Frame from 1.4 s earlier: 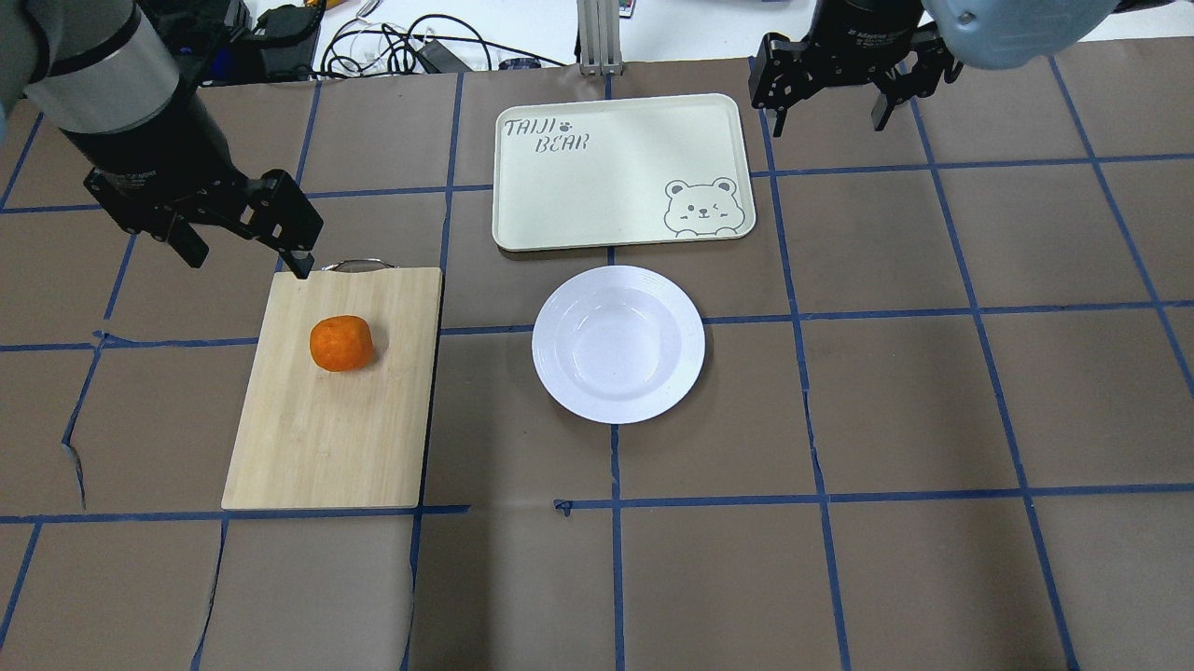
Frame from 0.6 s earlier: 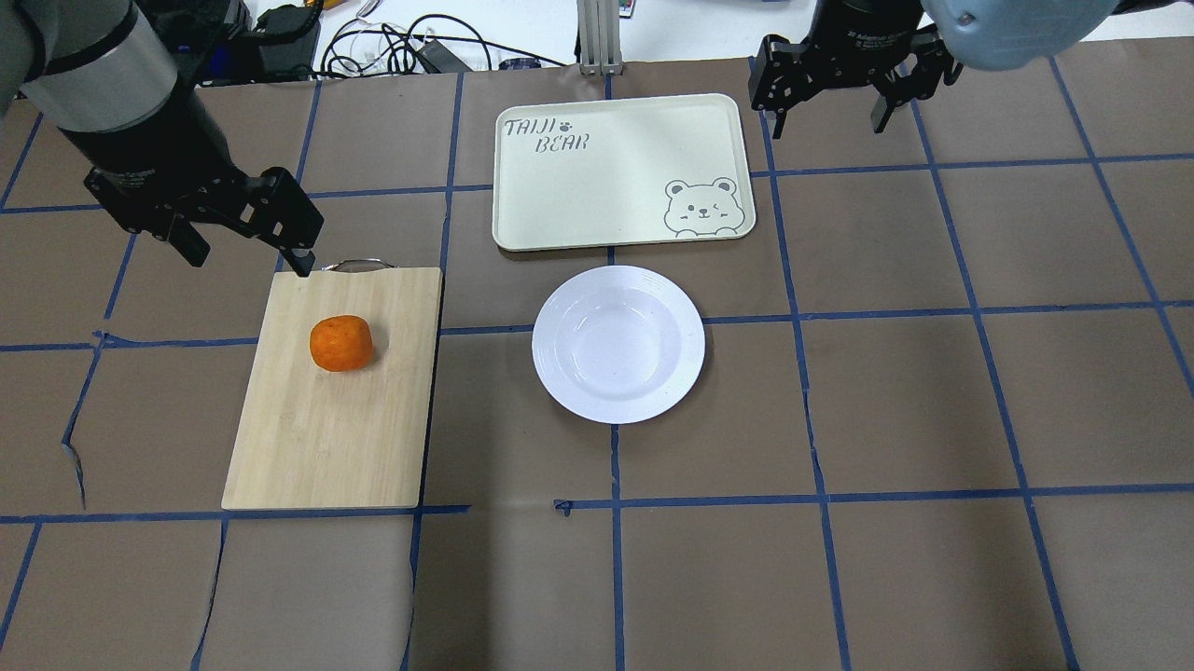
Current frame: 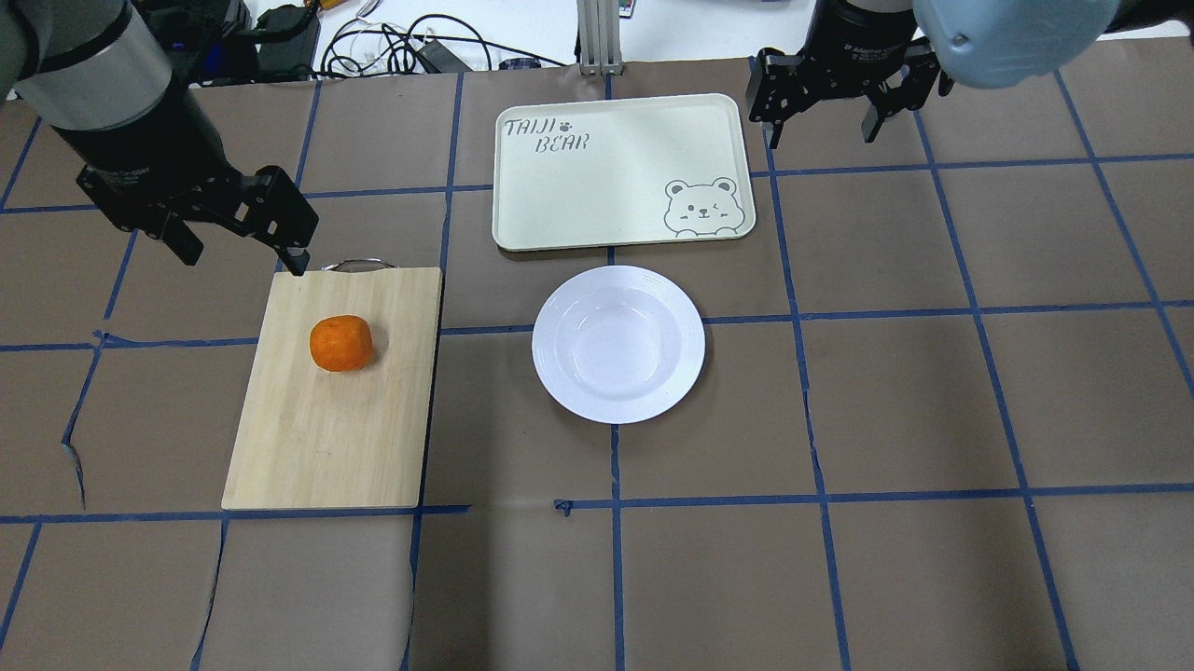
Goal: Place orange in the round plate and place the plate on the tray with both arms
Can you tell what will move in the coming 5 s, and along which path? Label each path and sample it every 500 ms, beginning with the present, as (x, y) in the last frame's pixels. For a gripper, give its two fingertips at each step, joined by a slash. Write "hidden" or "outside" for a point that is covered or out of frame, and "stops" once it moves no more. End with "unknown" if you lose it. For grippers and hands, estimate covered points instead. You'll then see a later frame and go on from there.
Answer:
orange: (341, 343) (341, 343) (341, 343) (341, 343) (341, 343) (341, 343) (341, 343) (341, 343) (341, 343) (340, 319) (404, 270)
robot's left gripper: (201, 258)/(299, 266) (200, 258)/(298, 267) (200, 260)/(298, 268) (187, 277)/(282, 282) (186, 308)/(275, 305) (240, 304)/(317, 300) (293, 324)/(360, 312) (310, 341)/(374, 330) (321, 350)/(375, 340) (321, 328)/(370, 316) (386, 275)/(435, 255)

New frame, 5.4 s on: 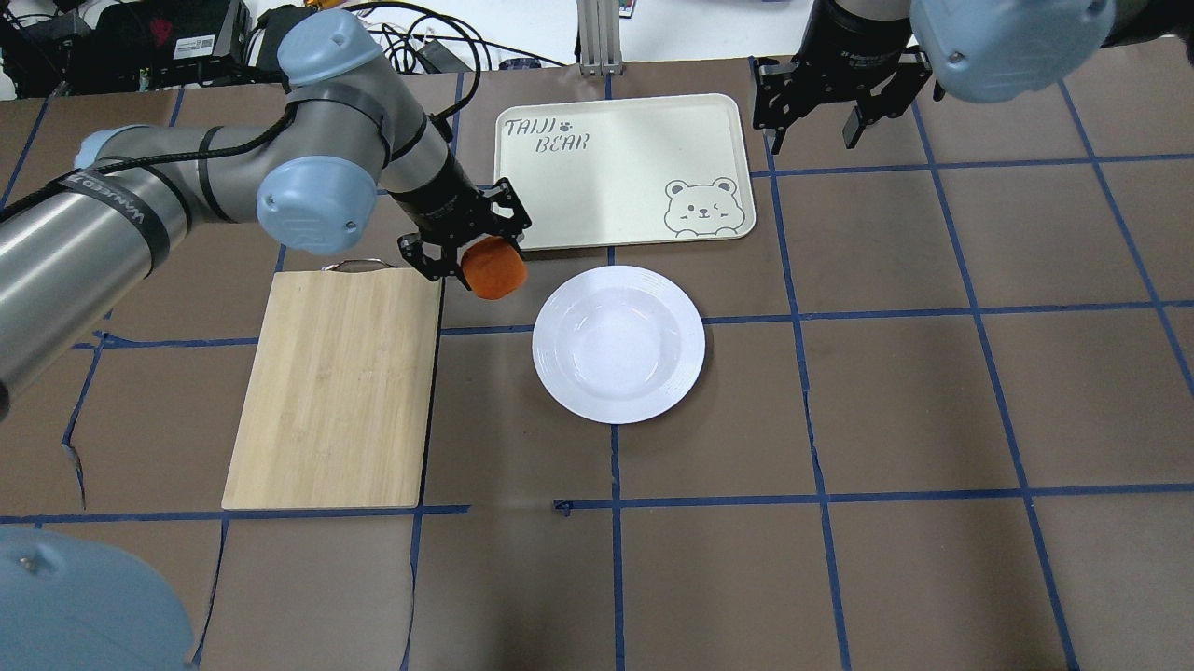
orange: (493, 268) (574, 301) (613, 325) (619, 339) (623, 346) (627, 352) (627, 352) (627, 352) (627, 352) (625, 352) (608, 332)
robot's left gripper: (492, 290)/(537, 262) (576, 315)/(617, 282) (592, 343)/(632, 310) (583, 332)/(633, 288) (516, 279)/(574, 240) (361, 221)/(436, 200) (228, 214)/(320, 201) (208, 214)/(303, 198) (254, 211)/(343, 196) stops
robot's right gripper: (775, 146)/(846, 141) (774, 148)/(846, 143) (772, 147)/(848, 142) (771, 146)/(850, 141) (747, 133)/(829, 131) (691, 176)/(759, 185) (668, 258)/(727, 272) (666, 306)/(719, 328) (655, 332)/(705, 356) (661, 343)/(688, 357) (654, 341)/(661, 344)

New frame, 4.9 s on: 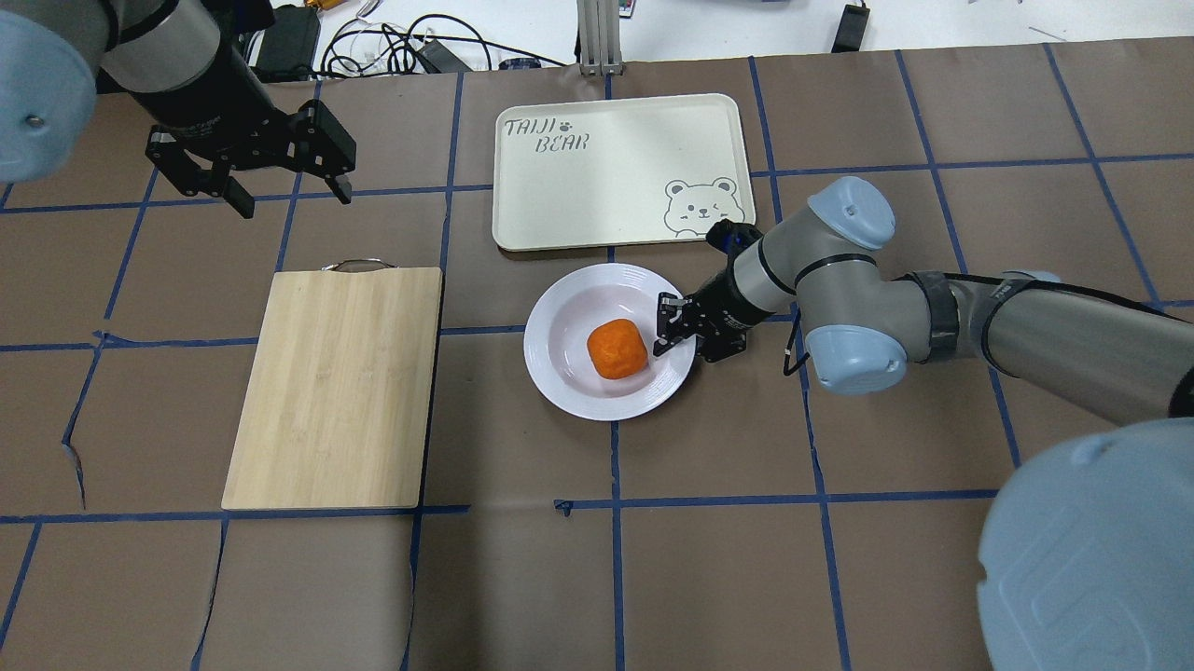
orange: (618, 349) (583, 290) (586, 157) (591, 134) (589, 153) (603, 162) (608, 165) (597, 173) stops
white round plate: (610, 341) (605, 300) (614, 177) (617, 141) (615, 148) (614, 157) stops
robot's right gripper: (658, 347)/(667, 351) (655, 300)/(659, 303) (663, 189)/(668, 192) (661, 153)/(665, 156) (657, 160)/(668, 167) (686, 98)/(743, 126) (752, 98)/(840, 101) (779, 163)/(873, 155) (789, 179)/(884, 170) (789, 182)/(883, 174) (789, 192)/(883, 185)

